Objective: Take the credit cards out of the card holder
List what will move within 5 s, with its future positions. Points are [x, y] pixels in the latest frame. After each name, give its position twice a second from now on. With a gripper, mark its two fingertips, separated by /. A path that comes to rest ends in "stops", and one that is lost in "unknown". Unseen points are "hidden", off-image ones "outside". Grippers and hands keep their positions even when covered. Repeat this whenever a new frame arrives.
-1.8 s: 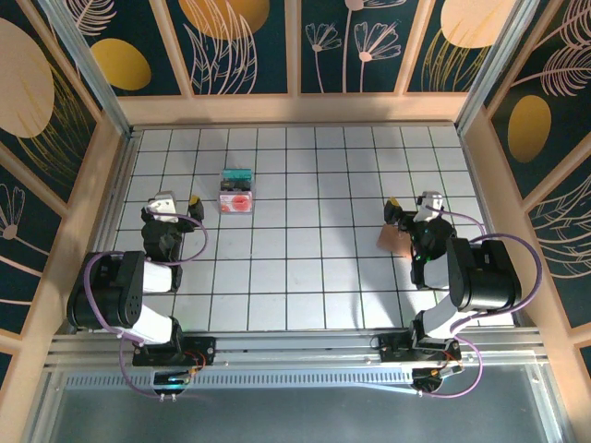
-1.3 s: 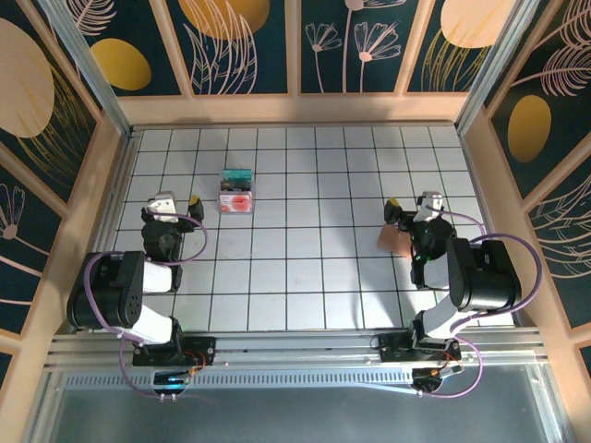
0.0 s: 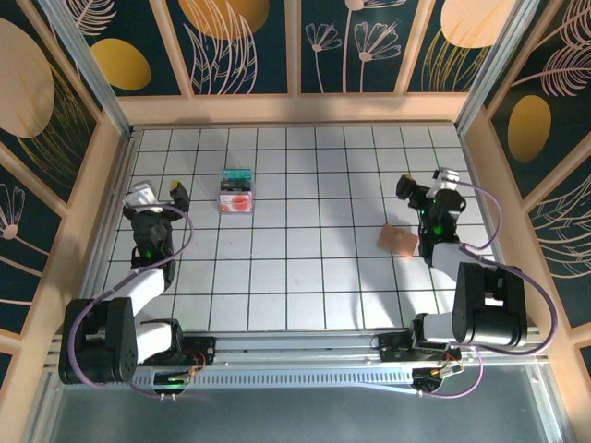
pink card holder: [397, 241] [397, 241] [395, 241] [391, 240] [378, 234] [378, 234] [378, 234] [370, 228] [361, 221] [348, 210] [331, 198]
robot's left gripper: [140, 193]/[172, 181] [147, 195]/[175, 180] [176, 186]/[204, 174] [189, 179]/[218, 168] [190, 176]/[219, 165] [190, 178]/[220, 167] [191, 179]/[220, 168] [191, 177]/[220, 165] [191, 171]/[220, 158] [232, 169]/[258, 158] [284, 169]/[308, 165]
robot's right gripper: [408, 176]/[439, 183] [407, 202]/[434, 217] [401, 225]/[426, 243] [384, 227]/[407, 245] [366, 221]/[393, 233] [368, 225]/[398, 226] [361, 234]/[390, 232] [360, 236]/[386, 233] [355, 233]/[373, 230] [338, 210]/[354, 206] [322, 200]/[336, 195]

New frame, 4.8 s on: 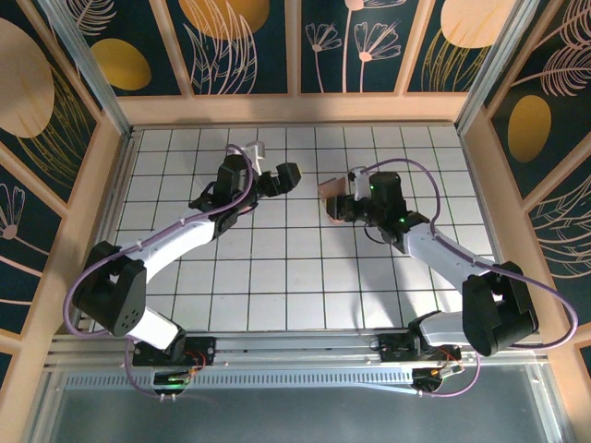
pink card holder: [334, 199] [326, 197] [323, 197] [324, 197] [324, 196] [322, 199] [323, 202] [321, 201] [325, 199] [329, 189] [327, 190]
robot's left gripper: [271, 172]/[296, 166] [299, 176]/[323, 175] [305, 181]/[327, 182] [313, 182]/[324, 182] [317, 181]/[319, 182] [319, 182]/[321, 183] [320, 184]/[321, 186] [313, 175]/[320, 181] [290, 174]/[302, 180] [300, 189]/[310, 197] [307, 190]/[317, 198]
robot's right gripper: [328, 201]/[342, 197] [318, 199]/[331, 194] [315, 200]/[328, 195] [314, 199]/[328, 193] [312, 200]/[336, 188] [328, 197]/[347, 182] [320, 203]/[327, 194] [320, 200]/[323, 197] [329, 195]/[332, 193] [329, 189]/[331, 187] [327, 190]/[329, 188]

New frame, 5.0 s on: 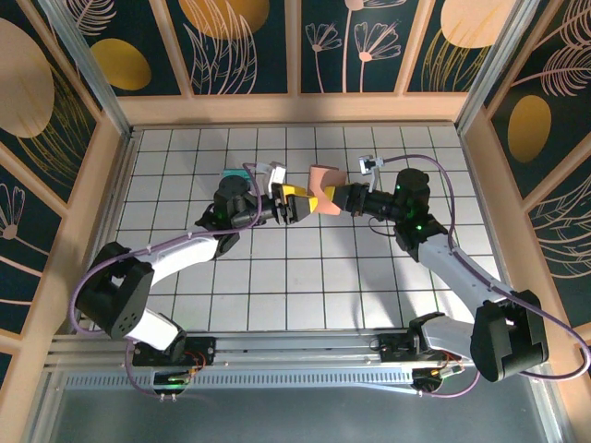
pink card holder: [327, 190] [325, 190] [324, 190] [323, 190] [317, 187] [310, 183] stops
robot's left gripper: [307, 190]/[317, 198] [312, 194]/[319, 201] [315, 189]/[320, 194] [318, 192]/[319, 192] [312, 190]/[313, 190] [303, 183]/[304, 183] [303, 184]/[305, 184] [305, 185]/[306, 186] stops
robot's right gripper: [327, 190]/[329, 188] [325, 190]/[327, 189] [322, 191]/[324, 190] [323, 190]/[325, 189] [333, 177]/[350, 174] [337, 183]/[351, 185] [320, 183]/[330, 185] [317, 185]/[326, 188] stops

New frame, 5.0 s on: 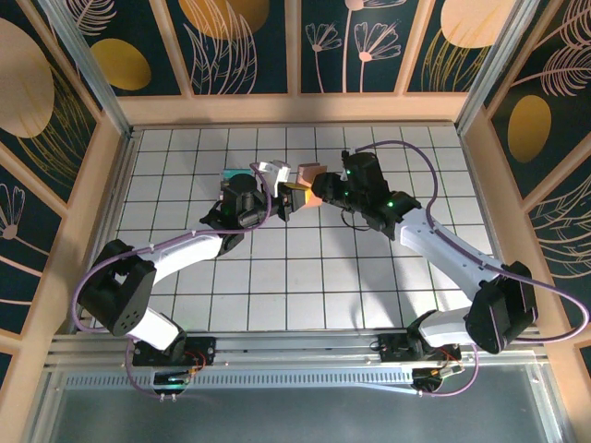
robot's right gripper: [315, 183]/[324, 185] [312, 182]/[322, 184] [314, 181]/[319, 183] [318, 181]/[319, 182] [324, 180]/[327, 181] [322, 178]/[337, 178] [321, 184]/[335, 183] [338, 185]/[344, 185] [333, 187]/[338, 185] [335, 191]/[342, 183] [331, 193]/[333, 187]

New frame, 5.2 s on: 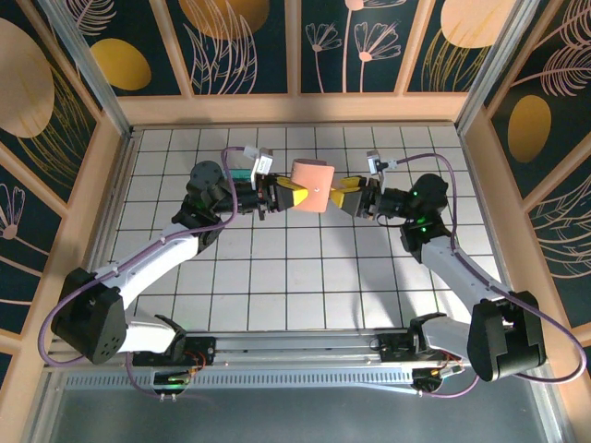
robot's left gripper: [306, 187]/[306, 188] [306, 191]/[306, 192] [307, 191]/[307, 192] [308, 191]/[308, 192] [310, 184]/[312, 193] [310, 182]/[317, 194] [307, 174]/[319, 186] [305, 175]/[314, 181] stops
robot's right gripper: [331, 194]/[332, 186] [332, 193]/[333, 186] [329, 191]/[329, 185] [323, 190]/[323, 189] [321, 181]/[321, 181] [322, 181]/[323, 181] [320, 181]/[320, 181] [319, 182]/[319, 182] [319, 181]/[320, 180] [316, 187]/[320, 181] [317, 190]/[321, 184]

